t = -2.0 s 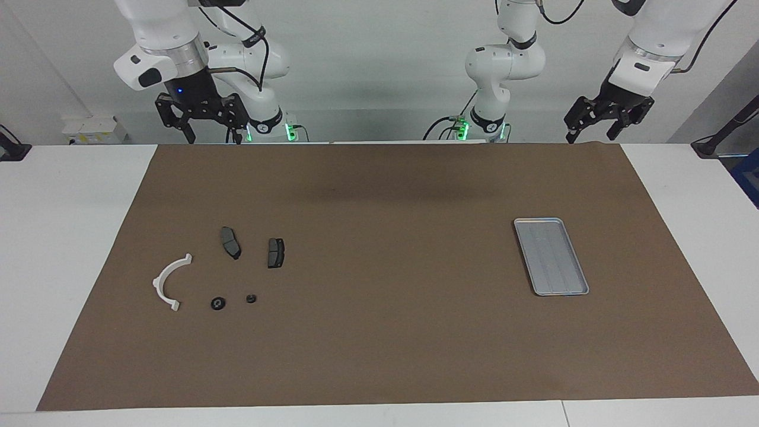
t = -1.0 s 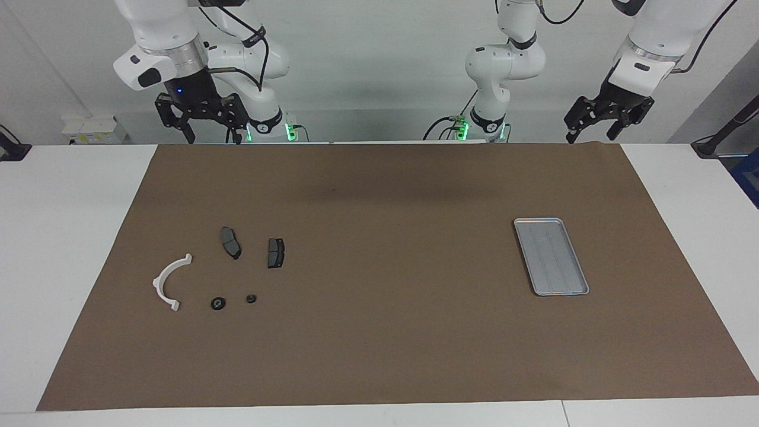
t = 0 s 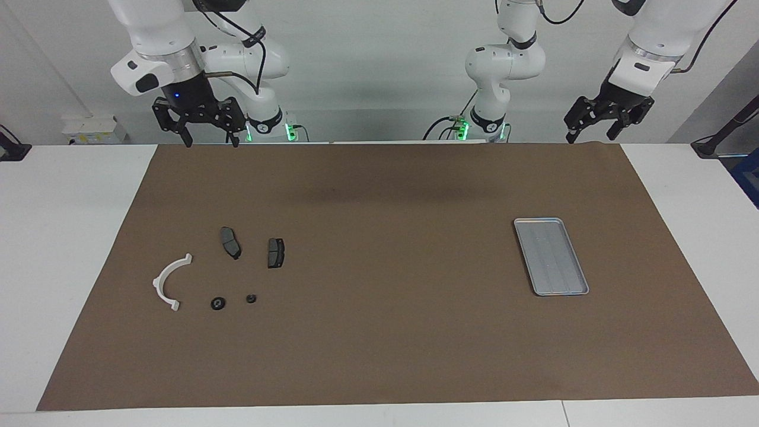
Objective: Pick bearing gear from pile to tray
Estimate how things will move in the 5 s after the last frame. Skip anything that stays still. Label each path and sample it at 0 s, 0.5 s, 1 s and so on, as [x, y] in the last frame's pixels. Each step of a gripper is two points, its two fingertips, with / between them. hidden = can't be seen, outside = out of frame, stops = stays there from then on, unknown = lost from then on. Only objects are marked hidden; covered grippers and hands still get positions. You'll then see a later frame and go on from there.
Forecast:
small black bearing gear: [251, 299] [251, 299] [251, 299] [251, 299] [251, 299] [251, 299] [251, 298] [252, 281] [290, 238] [365, 198] [391, 198]
robot's right gripper: [193, 154]/[235, 154] [205, 215]/[244, 216] [217, 265]/[253, 268] [228, 283]/[258, 290] [232, 295]/[264, 304] [241, 300]/[258, 306] [247, 302]/[255, 305] [242, 288]/[250, 290] [275, 229]/[284, 231] [355, 190]/[363, 194] [387, 199]/[394, 204]

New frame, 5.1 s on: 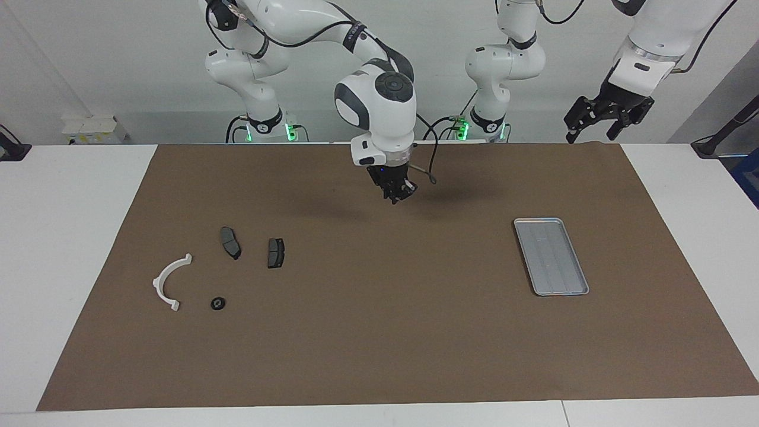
small black bearing gear: [394, 199] [401, 228] stops
robot's left gripper: [573, 140]/[611, 137] [572, 139]/[609, 136] [570, 139]/[607, 135] [565, 141]/[600, 136] [513, 164]/[547, 158] [453, 198]/[485, 191] [418, 225]/[447, 216] [394, 229]/[422, 220] [390, 230]/[417, 222] [385, 231]/[411, 224] [393, 233]/[403, 230]
robot's right gripper: [387, 202]/[394, 207] [395, 226]/[401, 230] [395, 233]/[401, 237] [384, 229]/[401, 241] [315, 228]/[346, 244] [214, 251]/[252, 255] [201, 276]/[237, 279] [197, 297]/[231, 300] [203, 296]/[232, 303] [205, 297]/[231, 303] [210, 299]/[228, 304]

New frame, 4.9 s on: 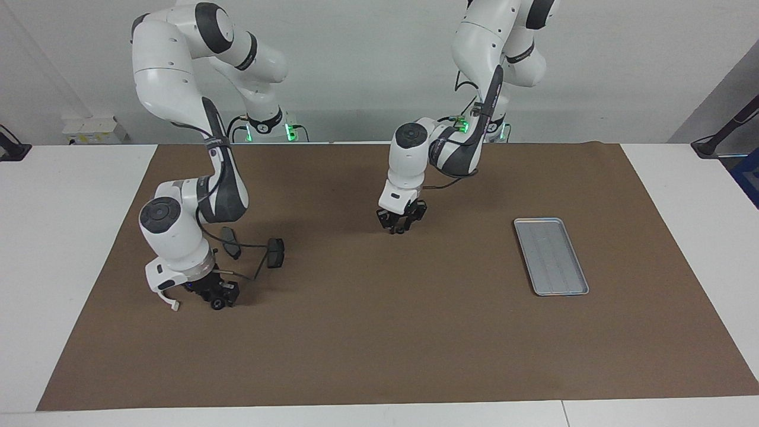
small black bearing gear: [400, 230] [413, 236] [504, 219] [551, 219] [561, 226] [552, 233] [538, 238] stops
larger black bearing gear: [218, 304] [218, 303] [206, 286] [268, 236] [356, 207] [391, 216] [395, 239] stops
robot's left gripper: [390, 233]/[407, 229] [407, 238]/[414, 236] [503, 219]/[512, 218] [561, 217]/[570, 218] [560, 226]/[568, 226] [550, 234]/[558, 235] [534, 239]/[542, 240] [542, 238]/[550, 239] [541, 238]/[549, 239] [540, 238]/[547, 238] [534, 236]/[554, 238]
robot's right gripper: [207, 298]/[230, 304] [213, 300]/[225, 303] [201, 283]/[214, 285] [251, 226]/[265, 230] [354, 193]/[366, 199] [389, 216]/[399, 221] [391, 239]/[400, 244] [388, 241]/[398, 246] [368, 239]/[394, 257] [328, 235]/[358, 251] [247, 242]/[285, 247]

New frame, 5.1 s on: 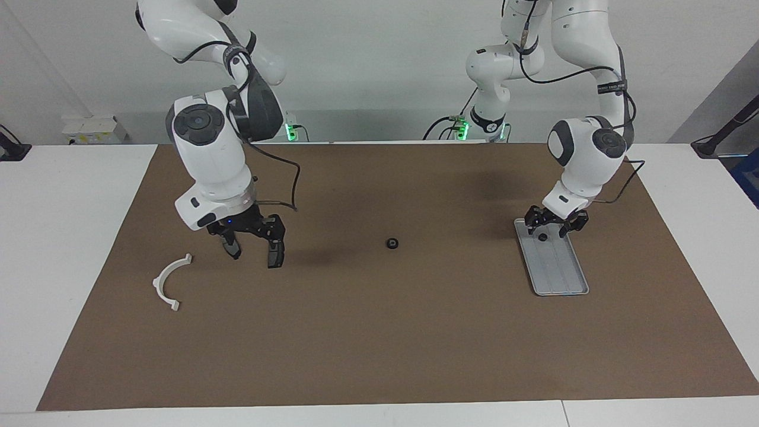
larger black bearing gear: [391, 243] [391, 243] [391, 243] [391, 243] [391, 243] [391, 243] [391, 243] [391, 243] [391, 243] [414, 248] [512, 241]
robot's left gripper: [532, 234]/[559, 236] [473, 234]/[501, 231] [427, 235]/[454, 230] [401, 245]/[428, 237] [391, 241]/[418, 234] [388, 240]/[414, 233] [384, 241]/[411, 234] [379, 246]/[405, 239] [387, 248]/[401, 245] [406, 254]/[417, 250] [507, 239]/[521, 237]
robot's right gripper: [235, 243]/[274, 247] [224, 244]/[264, 246] [224, 241]/[264, 243] [232, 219]/[273, 219] [204, 199]/[247, 198] [195, 177]/[238, 177] [193, 169]/[237, 168] [189, 170]/[232, 169] [189, 170]/[233, 169] stops

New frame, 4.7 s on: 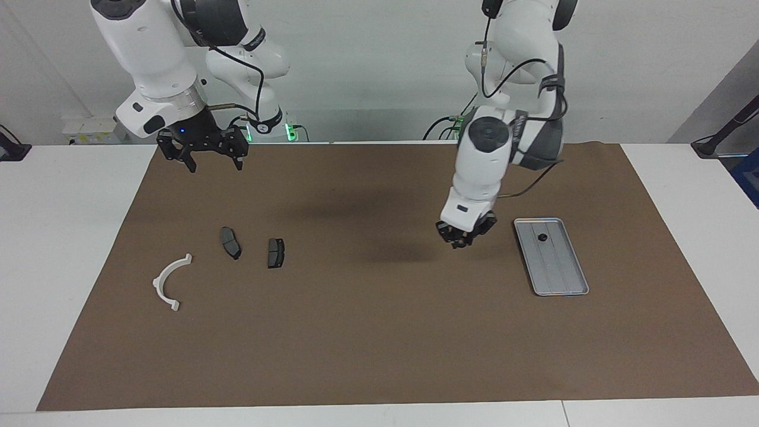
larger black bearing gear: [458, 243] [555, 240] [563, 253] [556, 259] [551, 263] stops
robot's left gripper: [441, 250]/[453, 246] [548, 241]/[562, 240] [558, 259]/[570, 259] [548, 269]/[560, 269] [547, 267]/[558, 267] [541, 266]/[565, 266] [567, 258]/[601, 255] [600, 184]/[635, 177] [578, 151]/[615, 147] [576, 145]/[613, 141] [577, 149]/[614, 147]

